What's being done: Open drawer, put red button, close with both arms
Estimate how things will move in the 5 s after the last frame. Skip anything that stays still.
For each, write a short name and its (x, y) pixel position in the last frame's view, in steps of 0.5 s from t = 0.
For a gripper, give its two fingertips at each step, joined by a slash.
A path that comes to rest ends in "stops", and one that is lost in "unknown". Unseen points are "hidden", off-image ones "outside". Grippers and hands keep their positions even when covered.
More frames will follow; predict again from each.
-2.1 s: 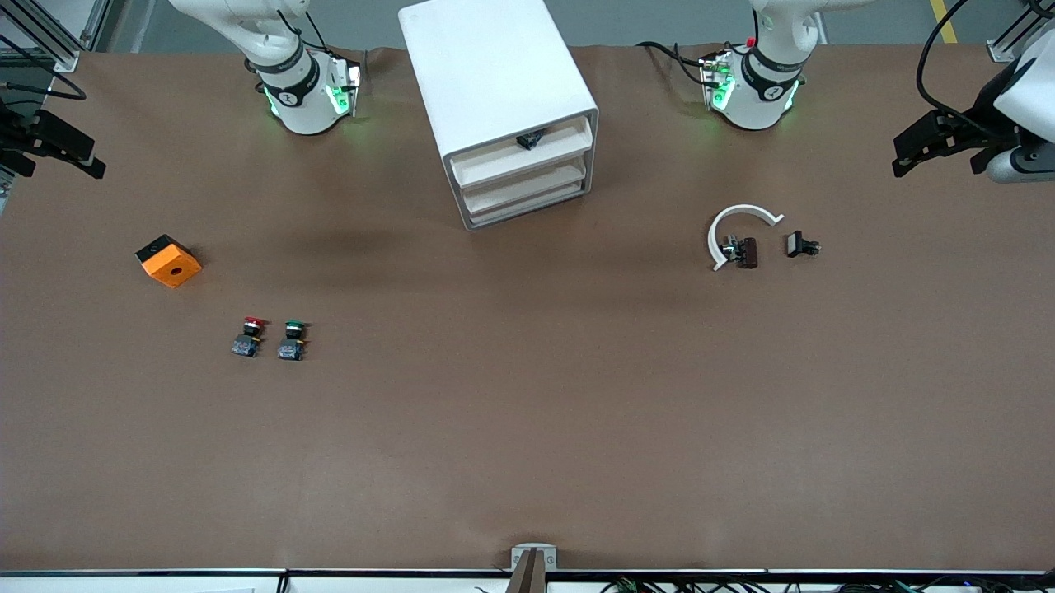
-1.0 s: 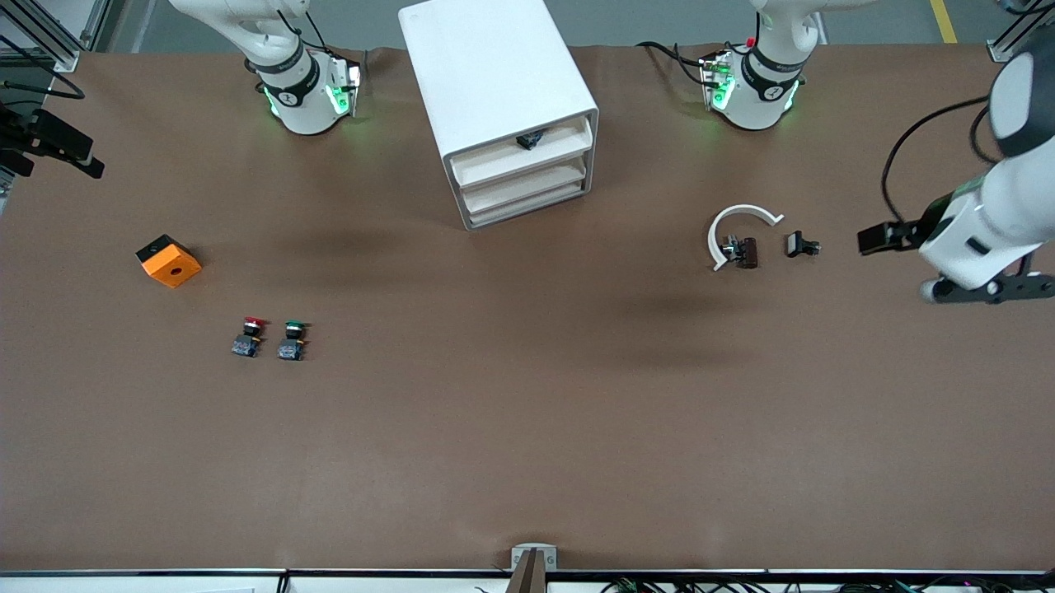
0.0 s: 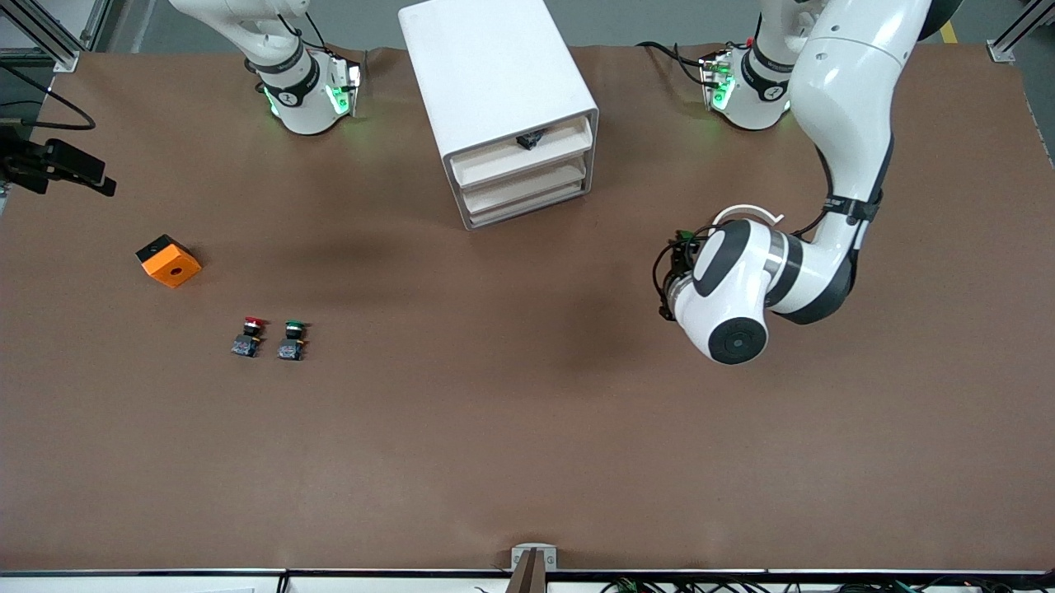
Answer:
white drawer: (506, 119) (506, 119) (506, 119) (506, 119) (506, 119) (506, 119) (506, 119) (506, 119) (506, 119) (525, 166) (534, 190)
robot's left gripper: (662, 287)/(672, 243) (618, 262)/(615, 222) (582, 238)/(578, 203) (560, 214)/(556, 183) (551, 199)/(546, 169) (543, 187)/(539, 157) (538, 180)/(534, 151) (531, 167)/(530, 160) (532, 169)/(531, 163) (553, 210)/(551, 205) (566, 243)/(564, 235)
robot's right gripper: (48, 187)/(111, 190) (64, 213)/(125, 215) (68, 228)/(128, 230) (86, 251)/(144, 254) (84, 250)/(142, 253) (84, 250)/(142, 253) (83, 249)/(141, 253) (83, 249)/(141, 253) (90, 249)/(147, 254) (102, 259)/(158, 265) (151, 299)/(199, 306)

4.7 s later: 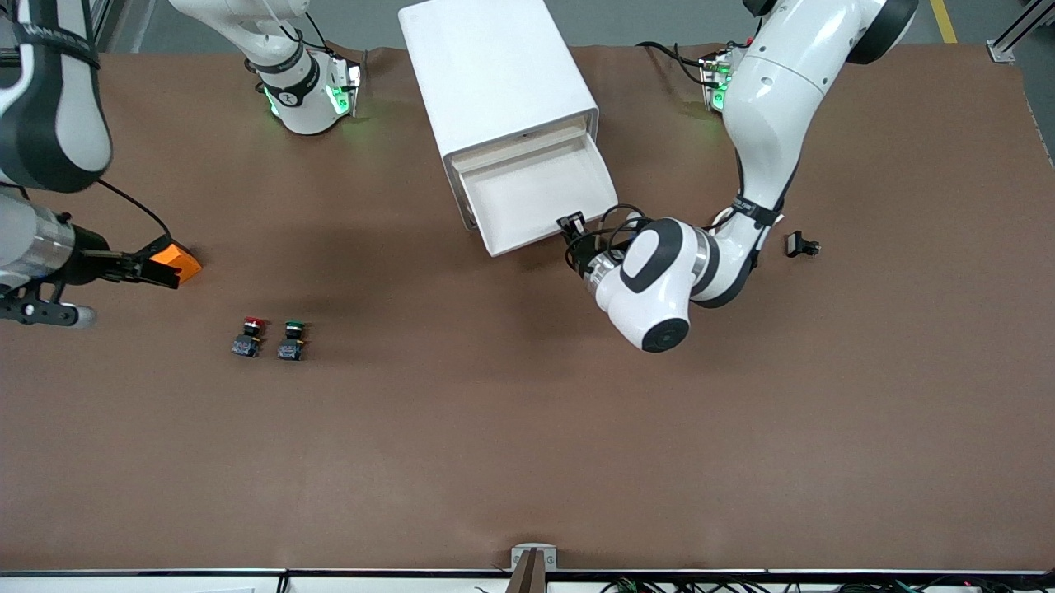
red push button: (249, 336) (249, 336) (249, 336) (249, 336) (249, 335) (254, 328) (292, 309) (389, 279) (477, 239) (526, 218) (549, 215)
robot's left gripper: (562, 227)/(560, 221) (571, 261)/(564, 241) (598, 300)/(588, 256) (638, 336)/(637, 286) (692, 357)/(720, 310) (737, 353)/(778, 312) (790, 338)/(838, 303) (835, 298)/(889, 269) (891, 256)/(951, 235) (920, 257)/(986, 237) (933, 266)/(1001, 248)
robot's right gripper: (123, 278)/(176, 285) (170, 313)/(215, 321) (204, 346)/(244, 355) (222, 350)/(258, 360) (235, 353)/(252, 358) (236, 347)/(254, 352) (281, 325)/(298, 333) (371, 291)/(388, 301) (463, 249)/(480, 260) (512, 227)/(529, 238) (535, 224)/(550, 236)

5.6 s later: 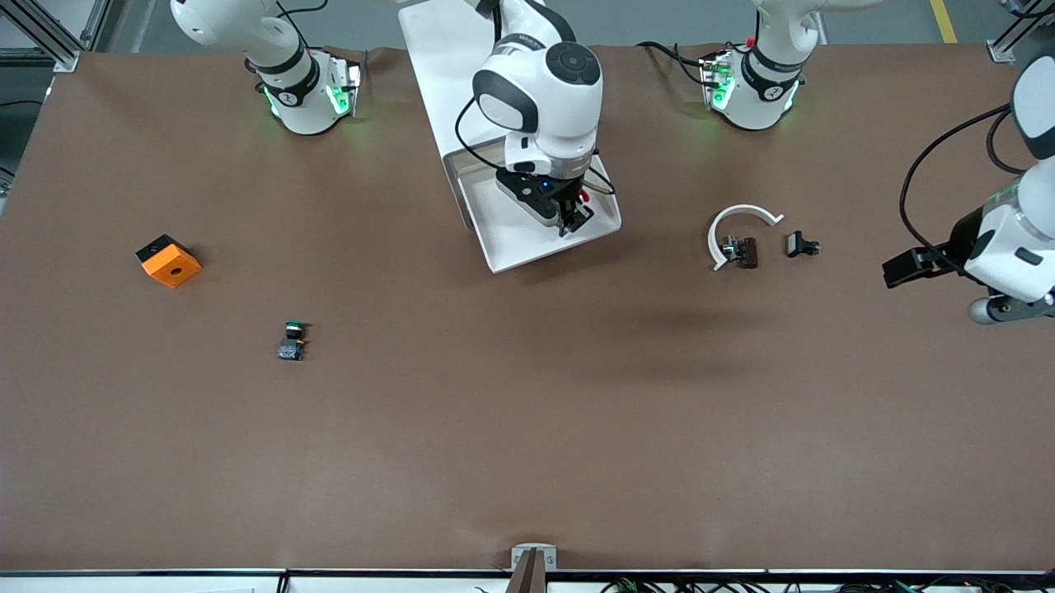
red push button: (577, 212) (581, 211) (584, 212) (583, 212) (578, 205) (573, 197) (569, 191) hidden hidden hidden hidden
white drawer: (537, 199) (537, 199) (537, 199) (537, 199) (534, 193) (531, 186) (525, 170) (508, 123) stops
robot's left gripper: (889, 283)/(954, 272) (833, 306)/(890, 290) (753, 326)/(801, 305) (674, 330)/(715, 305) (610, 310)/(651, 290) (562, 271)/(603, 254) (539, 232)/(580, 217) (514, 192)/(556, 180) (513, 200)/(554, 186) (605, 305)/(647, 278) (776, 350)/(819, 317)
robot's right gripper: (548, 220)/(562, 232) (551, 216)/(566, 227) (547, 213)/(573, 233) (527, 226)/(566, 253) (430, 260)/(480, 282) (238, 269)/(301, 276) (95, 256)/(161, 252) (39, 247)/(112, 245) (44, 231)/(116, 230) (32, 215)/(98, 216) (8, 200)/(79, 202)

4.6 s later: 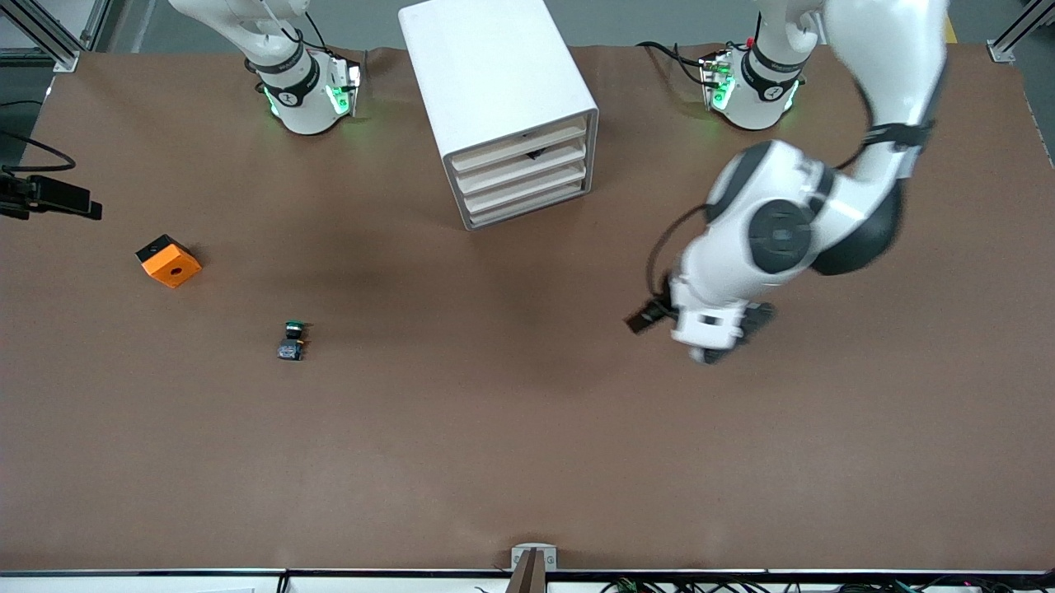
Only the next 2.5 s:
robot's left gripper: (633, 320)/(674, 290) (801, 344)/(846, 313) (913, 293)/(975, 276) (946, 201)/(1020, 194) (912, 154)/(985, 151) (900, 161)/(972, 160)
robot's right gripper: (31, 212)/(98, 212) (6, 199)/(77, 201) (6, 190)/(76, 196) (25, 172)/(90, 179) stops

